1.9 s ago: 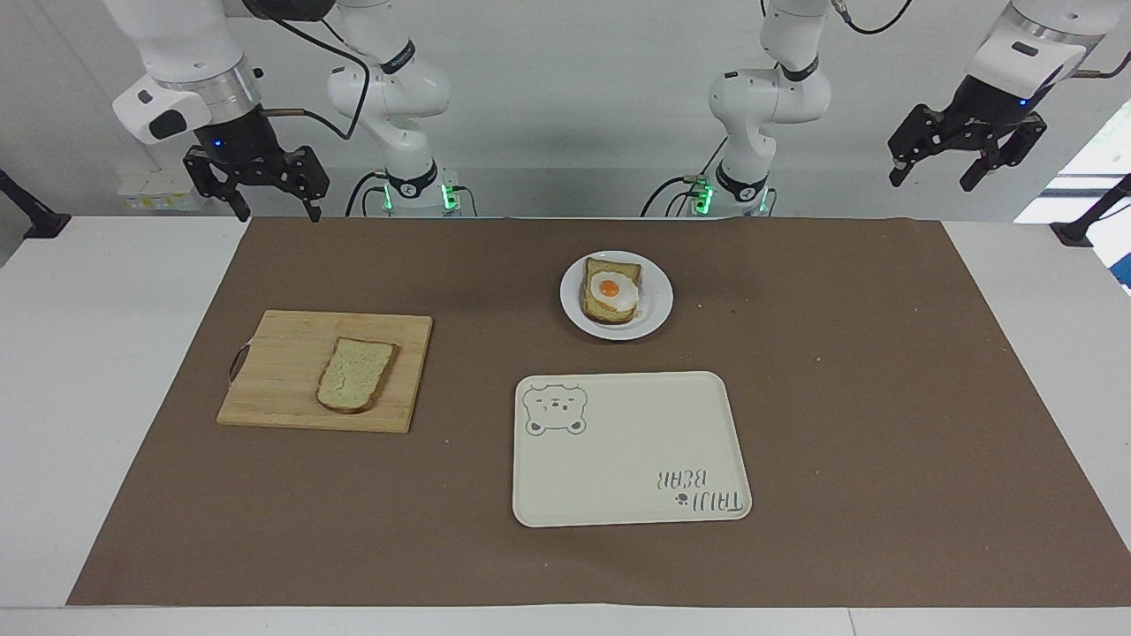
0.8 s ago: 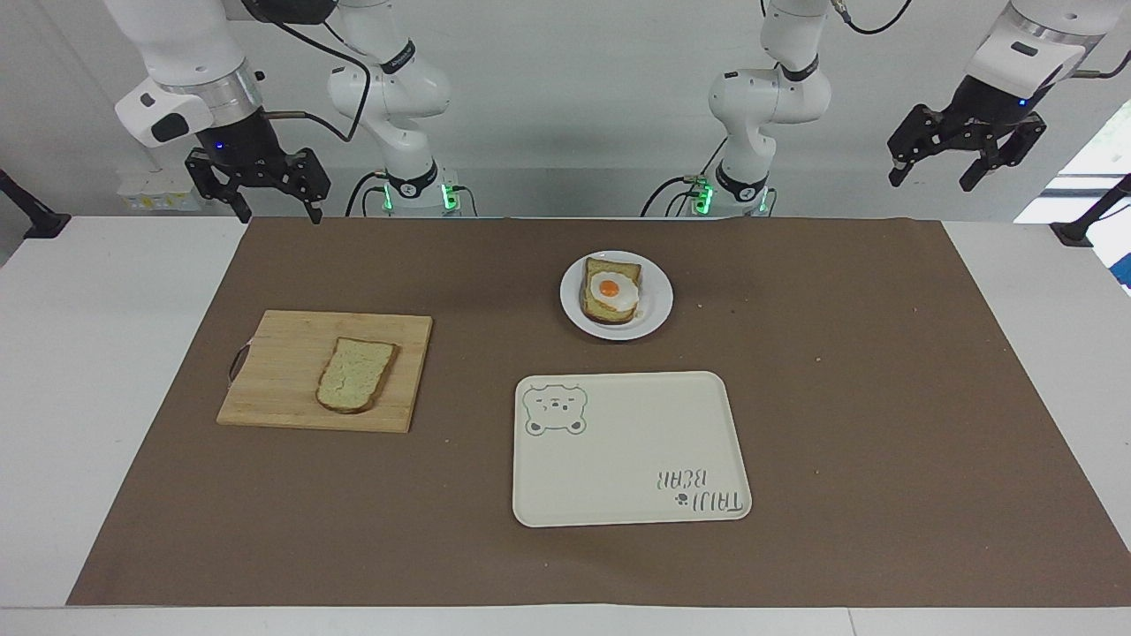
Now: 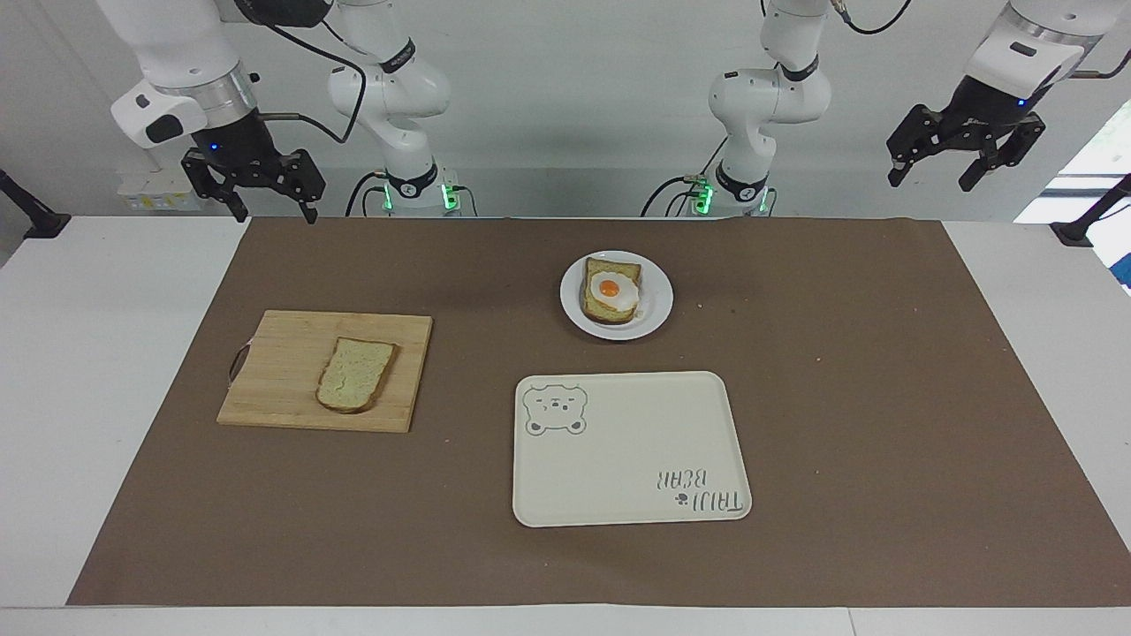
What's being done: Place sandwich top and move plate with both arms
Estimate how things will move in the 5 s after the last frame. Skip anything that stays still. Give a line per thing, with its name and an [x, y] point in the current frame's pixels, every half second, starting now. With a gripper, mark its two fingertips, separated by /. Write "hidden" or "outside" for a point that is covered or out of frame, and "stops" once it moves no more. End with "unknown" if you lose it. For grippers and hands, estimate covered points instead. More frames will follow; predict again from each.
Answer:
robot's right gripper: [245, 216]/[310, 218] [241, 214]/[305, 216] [235, 230]/[299, 231] [265, 306]/[323, 304] [265, 331]/[317, 329] [275, 347]/[326, 343] [288, 361]/[336, 354] [296, 373]/[342, 367] [306, 375]/[350, 369] [321, 376]/[347, 372] [331, 376]/[336, 375]

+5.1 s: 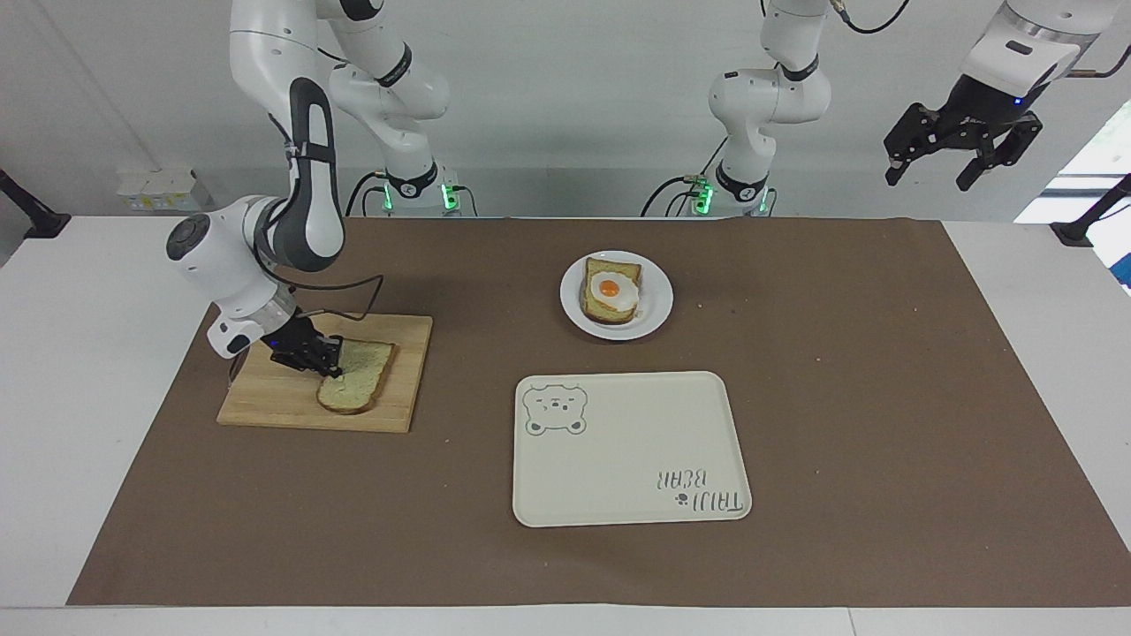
plain bread slice: [355, 375] [357, 378] [365, 367] [404, 315] [524, 299] [600, 285] [645, 279] [634, 278] [624, 280] stops
robot's right gripper: [331, 376]/[336, 375] [332, 378]/[336, 377] [339, 358]/[344, 356] [374, 313]/[378, 311] [496, 299]/[500, 298] [590, 279]/[595, 278] [623, 277]/[627, 276] [605, 275]/[609, 274] [600, 277]/[604, 277] [586, 285]/[608, 281] [543, 285]/[590, 276]

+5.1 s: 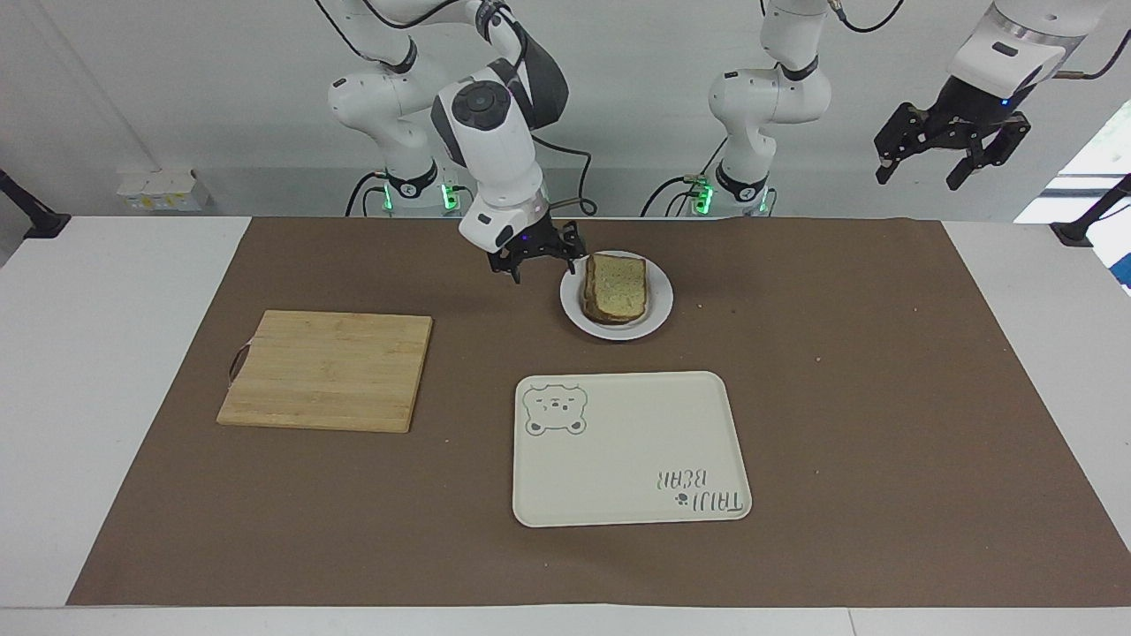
robot's left gripper: [885, 178]/[951, 183] [884, 178]/[950, 182] [884, 178]/[950, 182] [832, 177]/[887, 191] [748, 239]/[787, 257] [703, 259]/[730, 284] [686, 279]/[704, 301] [672, 291]/[684, 311] [666, 288]/[676, 306] [657, 286]/[664, 300] [658, 294]/[659, 295]
robot's right gripper: [523, 281]/[573, 272] [452, 259]/[506, 252] [328, 249]/[386, 252] [271, 246]/[334, 252] [253, 248]/[316, 255] [244, 194]/[310, 202] [249, 197]/[314, 203] [260, 197]/[324, 200] stops

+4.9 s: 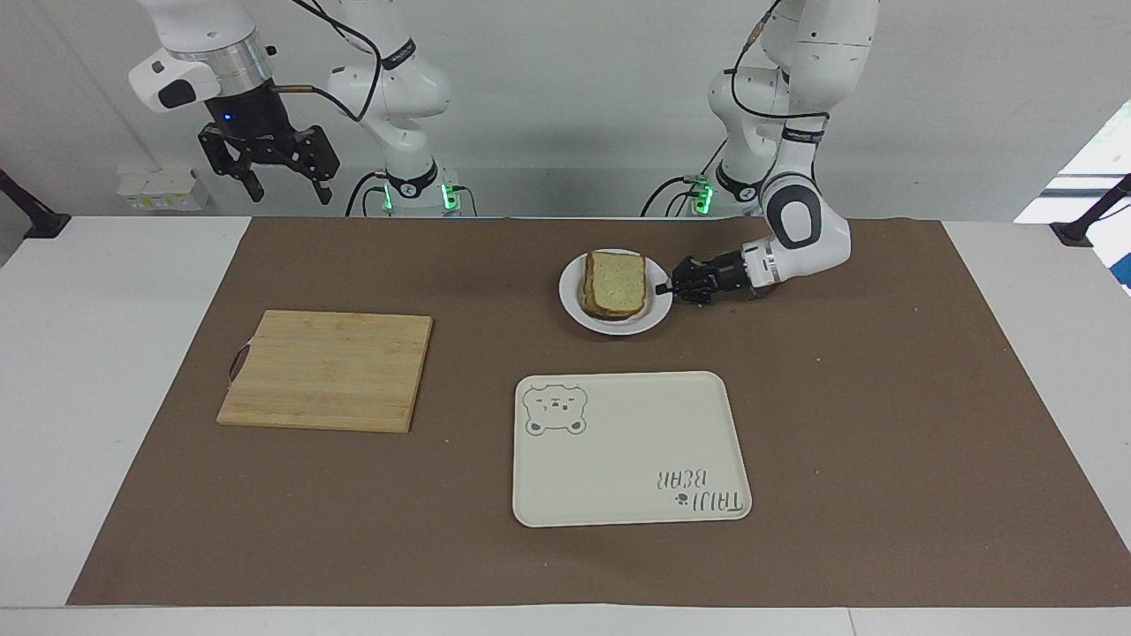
plain bread slice: [617, 283] [631, 292] [663, 336] [676, 399] [653, 421] [648, 424] stops
white round plate: [615, 291] [624, 299] [656, 343] [669, 406] [648, 429] [643, 431] stops
bread slice with fried egg: [610, 288] [619, 296] [649, 340] [662, 402] [641, 424] [636, 426] stops
robot's left gripper: [657, 294]/[658, 295] [680, 305]/[680, 306] [707, 344]/[707, 345] [721, 397]/[721, 398] [699, 417]/[700, 418] [689, 417]/[694, 421] [687, 405]/[710, 422] [738, 376]/[781, 396] [837, 295]/[901, 316] [899, 198]/[969, 214] [907, 173]/[975, 185]

